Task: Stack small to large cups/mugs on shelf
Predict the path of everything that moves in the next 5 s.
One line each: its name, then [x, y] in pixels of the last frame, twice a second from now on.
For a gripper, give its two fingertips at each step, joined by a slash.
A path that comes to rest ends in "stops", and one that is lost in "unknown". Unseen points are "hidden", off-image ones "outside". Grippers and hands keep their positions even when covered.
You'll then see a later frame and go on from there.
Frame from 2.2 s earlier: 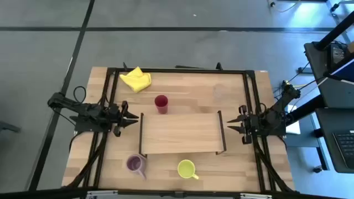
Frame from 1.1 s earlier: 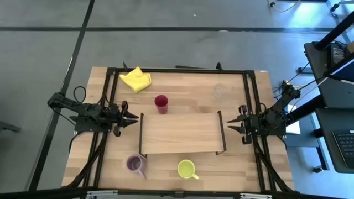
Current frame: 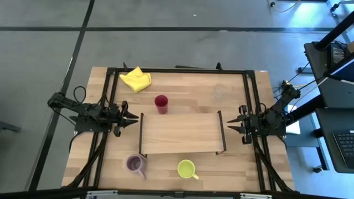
robot's left gripper: [139, 119]/[139, 121] [139, 117]/[139, 120] [104, 89]/[101, 91] [98, 85]/[96, 87] [107, 96]/[104, 99] [109, 94]/[106, 96] [107, 100]/[103, 102] [125, 116]/[123, 118] [143, 115]/[142, 118] [155, 105]/[155, 108] [158, 98]/[157, 101]

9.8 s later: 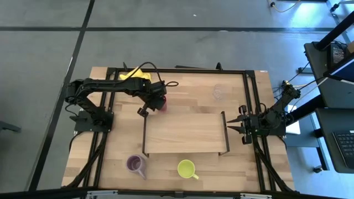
red plastic cup: [161, 101] [168, 85] [176, 113] [178, 120] [178, 123] [174, 126] stops
robot's left gripper: [156, 106]/[156, 106] [163, 91]/[163, 92] [169, 119]/[169, 119] [173, 130]/[173, 130] [171, 128]/[171, 128] [169, 130]/[169, 130] [171, 130]/[171, 131] [170, 132]/[170, 133] [171, 131]/[171, 132] [169, 108]/[168, 109] [166, 100]/[166, 101]
robot's right gripper: [227, 126]/[227, 122] [227, 126]/[227, 122] [227, 126]/[227, 122] [227, 126]/[227, 122] [227, 126]/[227, 122] [241, 114]/[241, 109] [248, 105]/[248, 100] [242, 102]/[243, 97] [224, 108]/[226, 103] [216, 113]/[218, 109] [214, 115]/[216, 110]

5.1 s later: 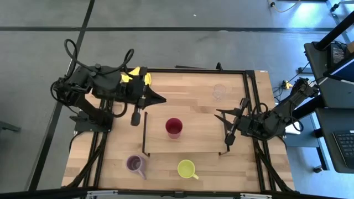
red plastic cup: [174, 128] [174, 128] [174, 128] [174, 128] [174, 128] [174, 128] [174, 128] [174, 128] [182, 129] [177, 129] [177, 129]
wooden shelf with black frame: [186, 133] [186, 133] [186, 133] [186, 133] [186, 133] [186, 133] [186, 133] [186, 133] [193, 136] [188, 135] [188, 135]
robot's left gripper: [166, 100]/[166, 101] [166, 100]/[166, 101] [166, 103]/[166, 104] [166, 101]/[166, 102] [162, 103]/[162, 103] [150, 105]/[150, 106] [152, 113]/[152, 113] [162, 127]/[162, 127] [169, 133]/[169, 133] [160, 125]/[160, 125] [166, 129]/[166, 129]
robot's right gripper: [214, 115]/[216, 110] [214, 115]/[216, 110] [213, 112]/[215, 108] [250, 97]/[249, 91] [206, 97]/[205, 93] [187, 99]/[187, 95] [194, 97]/[196, 93] [203, 98]/[204, 95] [202, 100]/[204, 97] [207, 116]/[210, 114] [209, 128]/[212, 126]

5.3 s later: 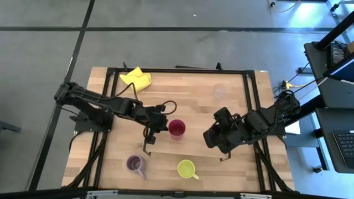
red plastic cup: [177, 129] [182, 131] [187, 132] [191, 133] [193, 133] [196, 133] stops
robot's left gripper: [168, 130]/[168, 130] [173, 133]/[173, 133] [180, 135]/[180, 135] [182, 137]/[182, 137] [185, 134]/[185, 134] [185, 134]/[185, 134] [184, 133]/[184, 134] [183, 131]/[183, 132] [186, 131]/[186, 131] [189, 131]/[189, 131] [191, 132]/[191, 132]
robot's right gripper: [210, 130]/[213, 128] [206, 135]/[209, 133] [205, 135]/[209, 133] [204, 128]/[207, 126] [202, 128]/[205, 126] [201, 121]/[204, 118] [194, 104]/[195, 101] [194, 101]/[195, 98] [204, 107]/[207, 104] [209, 126]/[212, 123] [204, 129]/[207, 126]

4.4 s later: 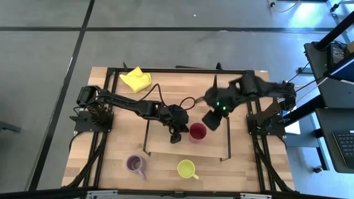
red plastic cup: [197, 133] [198, 134] [200, 135] [204, 136] [206, 137] [209, 134] [213, 132] [218, 133] [222, 133] stops
robot's right gripper: [208, 122]/[211, 119] [203, 128]/[206, 126] [205, 132]/[208, 129] [211, 131]/[214, 129] [212, 130]/[213, 130] [213, 129]/[214, 128] [227, 126]/[227, 126] [227, 123]/[227, 123] [228, 125]/[228, 124] [227, 123]/[228, 122] [227, 123]/[227, 121]

